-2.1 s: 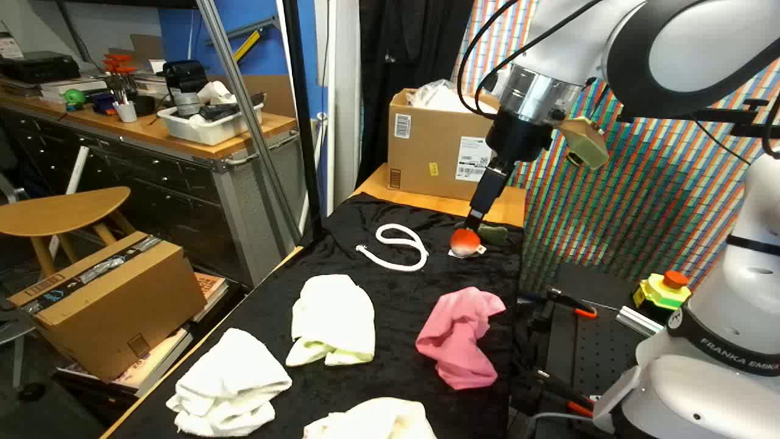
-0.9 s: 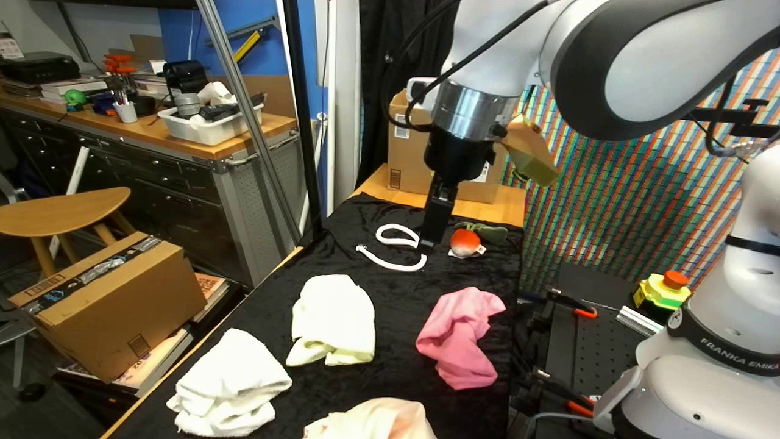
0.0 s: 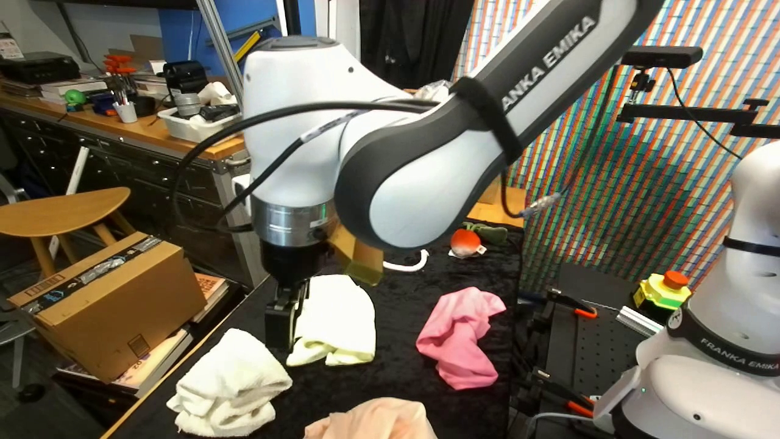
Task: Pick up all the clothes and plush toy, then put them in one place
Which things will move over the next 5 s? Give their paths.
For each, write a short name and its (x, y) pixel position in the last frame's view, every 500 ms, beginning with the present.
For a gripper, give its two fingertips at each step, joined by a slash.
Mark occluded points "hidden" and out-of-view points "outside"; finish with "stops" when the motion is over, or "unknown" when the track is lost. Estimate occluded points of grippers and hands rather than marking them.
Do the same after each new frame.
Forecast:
white towel: (228, 385) (228, 385) (228, 385) (228, 387) (227, 390) (225, 392) (218, 377) (230, 322) (292, 252) (362, 194) (380, 203)
gripper: (301, 296)/(287, 345) (250, 338)/(229, 393) (234, 353)/(200, 404) (242, 357)/(207, 407) (241, 370)/(217, 406) (229, 378)/(225, 384) (206, 330)/(204, 333) (222, 242)/(220, 244) (302, 179)/(299, 180) (372, 137)/(370, 137) (393, 141)/(391, 141)

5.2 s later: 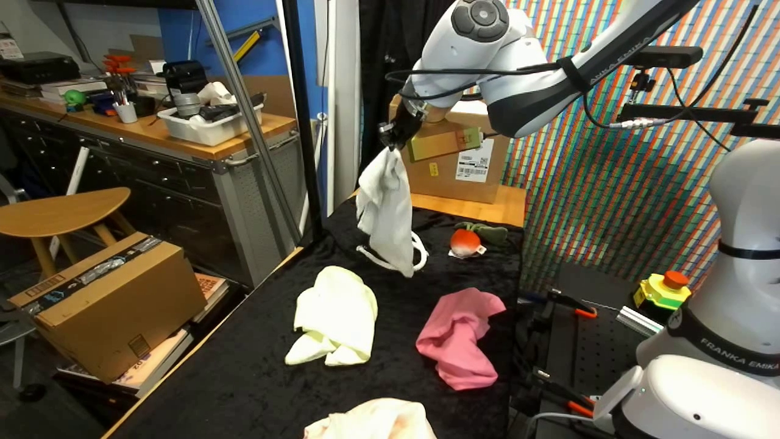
white towel: (386, 209) (379, 248) stops
gripper: (397, 144)/(390, 146) (425, 163)/(399, 170) (472, 196)/(440, 205) (487, 213)/(456, 219) (485, 232)/(455, 239) (477, 232)/(447, 239) (474, 218)/(446, 226) (477, 222)/(450, 230) (478, 230)/(452, 239) (479, 237)/(453, 245) (470, 240)/(459, 243)

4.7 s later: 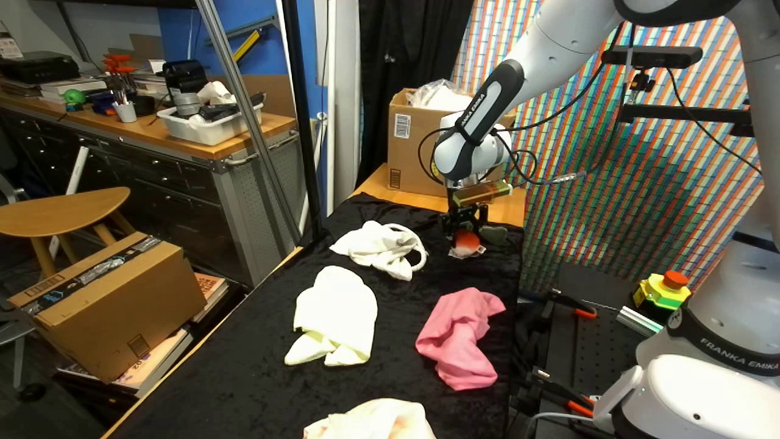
red radish plush toy: (473, 240) (469, 239) (444, 229) (416, 219) (400, 228) (390, 240) (388, 247) stops
gripper: (476, 239)/(455, 246) (467, 240)/(460, 242) (449, 228)/(445, 229) (414, 215)/(410, 216) (391, 229)/(387, 232) (392, 235)/(379, 242) (397, 227)/(372, 241) (397, 231)/(371, 247) (384, 254)/(361, 277) (369, 263)/(350, 290) (355, 268)/(339, 293)

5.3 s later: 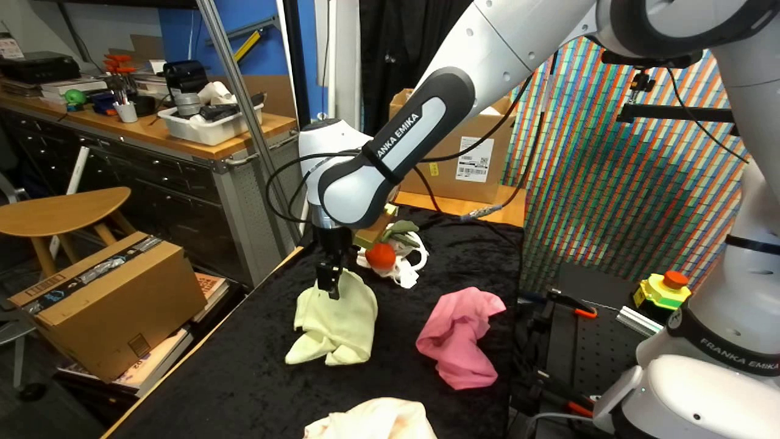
pale yellow-green cloth: (335, 318) (335, 320) (335, 321) (335, 320) (334, 320) (336, 302) (367, 264) (379, 228) (382, 230) (386, 257) (386, 257)
gripper: (352, 270)/(336, 296) (352, 277)/(337, 301) (343, 278)/(328, 301) (340, 289)/(335, 297) (335, 287)/(334, 289) (349, 260)/(348, 261) (371, 222)/(370, 223) (379, 178)/(377, 178) (386, 171)/(384, 172) (401, 171)/(385, 176) (415, 190)/(389, 200)

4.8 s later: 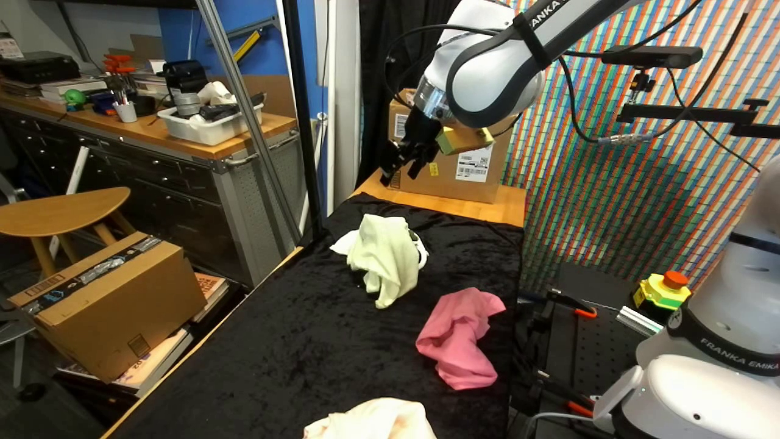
pink cloth: (461, 337) (461, 337) (461, 337) (460, 338) (460, 339) (459, 340) (458, 341) (453, 335) (428, 294) (402, 253) (392, 230)
gripper: (409, 176)/(385, 183) (425, 218)/(403, 231) (456, 258)/(440, 275) (472, 291)/(457, 311) (469, 315)/(457, 337) (466, 318)/(455, 340) (461, 326)/(455, 338) (454, 327)/(453, 330) (432, 295)/(431, 298) (405, 245)/(402, 246) (392, 214)/(388, 215)

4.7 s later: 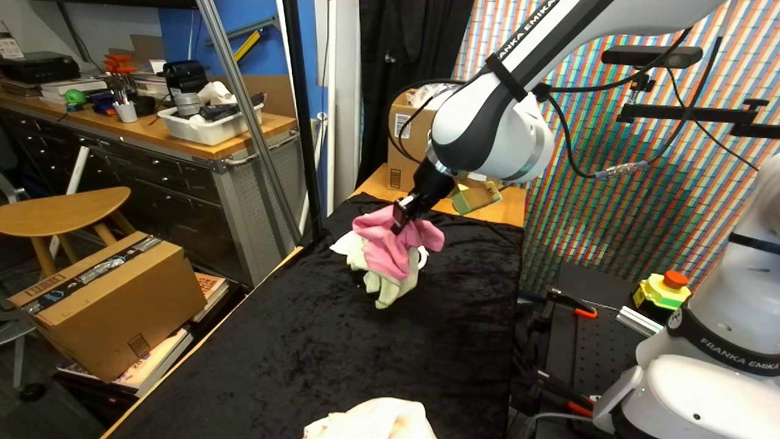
pink cloth: (394, 239) (391, 226) (388, 213) (381, 217) (376, 222) (382, 233) (387, 243) stops
gripper: (398, 230)/(395, 232) (396, 214)/(393, 215) (391, 203)/(388, 204) (376, 206)/(372, 208) (375, 211)/(372, 213) (383, 228)/(380, 230) (389, 245)/(386, 247) (392, 240)/(381, 248) (400, 217)/(378, 234) (409, 214)/(390, 235) (422, 239)/(415, 271)

